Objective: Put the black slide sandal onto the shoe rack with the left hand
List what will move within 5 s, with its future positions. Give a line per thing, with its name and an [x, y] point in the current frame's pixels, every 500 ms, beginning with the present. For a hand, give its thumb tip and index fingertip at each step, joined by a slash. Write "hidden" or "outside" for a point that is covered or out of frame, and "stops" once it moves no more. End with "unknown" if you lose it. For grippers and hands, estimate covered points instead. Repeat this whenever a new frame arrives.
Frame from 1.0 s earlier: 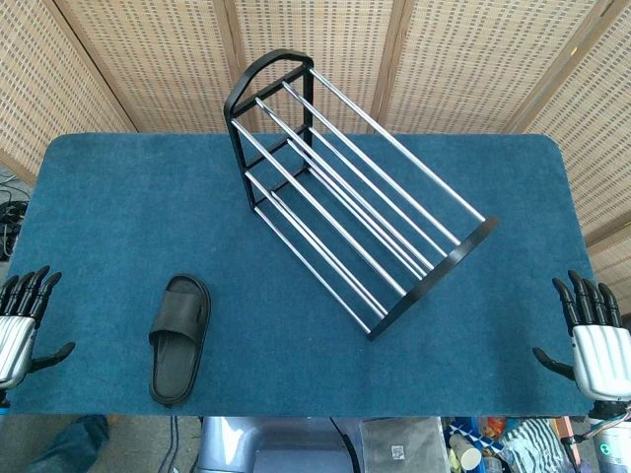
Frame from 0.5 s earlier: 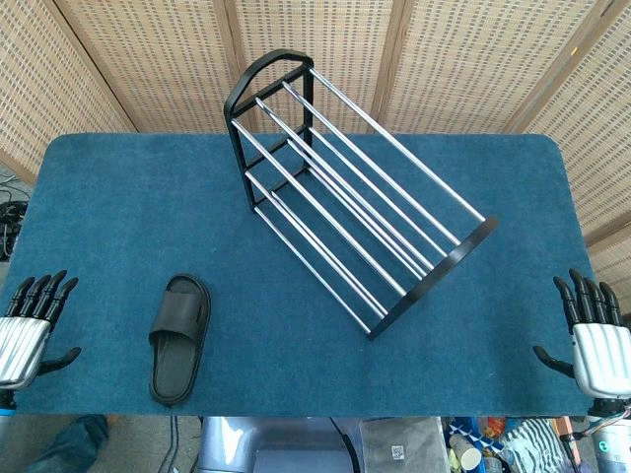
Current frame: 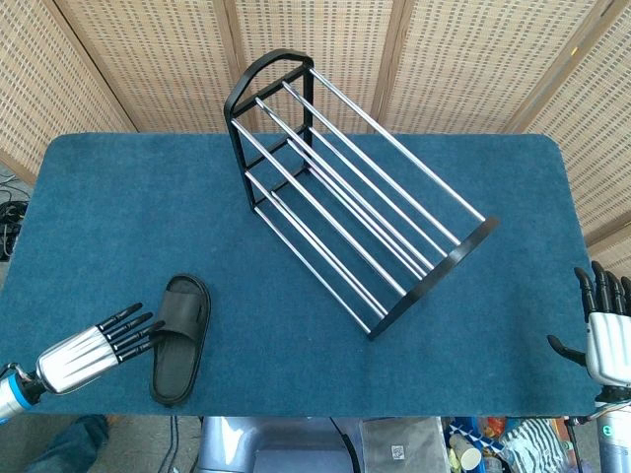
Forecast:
black slide sandal: [179, 339] [179, 339] [179, 339] [176, 339] [193, 320] [241, 301] [293, 297] [328, 292] [347, 293] [363, 295] [371, 290]
left robot hand: [134, 362]/[163, 339] [160, 378]/[193, 375] [172, 382]/[203, 384] [172, 383]/[195, 386] [178, 378]/[199, 383] [216, 362]/[235, 370] [265, 355]/[281, 365] [302, 346]/[315, 358] [320, 346]/[333, 359] [338, 350]/[350, 363] [345, 343]/[359, 355]
right robot hand: [549, 337]/[577, 268] [552, 334]/[582, 267] [555, 332]/[586, 266] [557, 331]/[590, 265] [557, 331]/[589, 265] [557, 329]/[590, 264] [566, 327]/[601, 263] [574, 324]/[612, 261] [577, 322]/[617, 260] [584, 322]/[626, 262] [591, 323]/[629, 263]

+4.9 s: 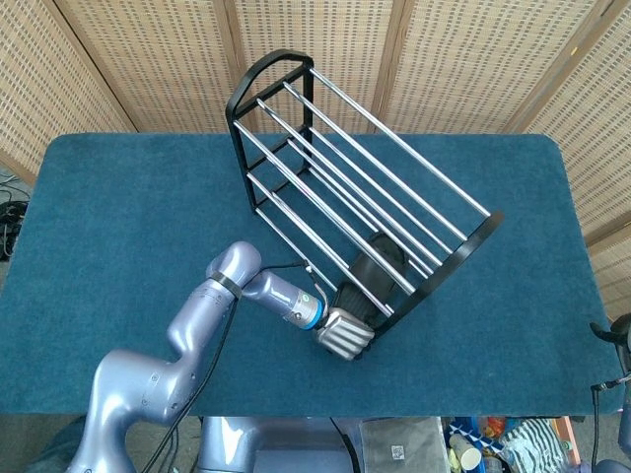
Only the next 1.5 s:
left robot hand: [345, 345]/[358, 357] [345, 338]/[362, 347] [334, 333]/[355, 344] [317, 334]/[341, 348]

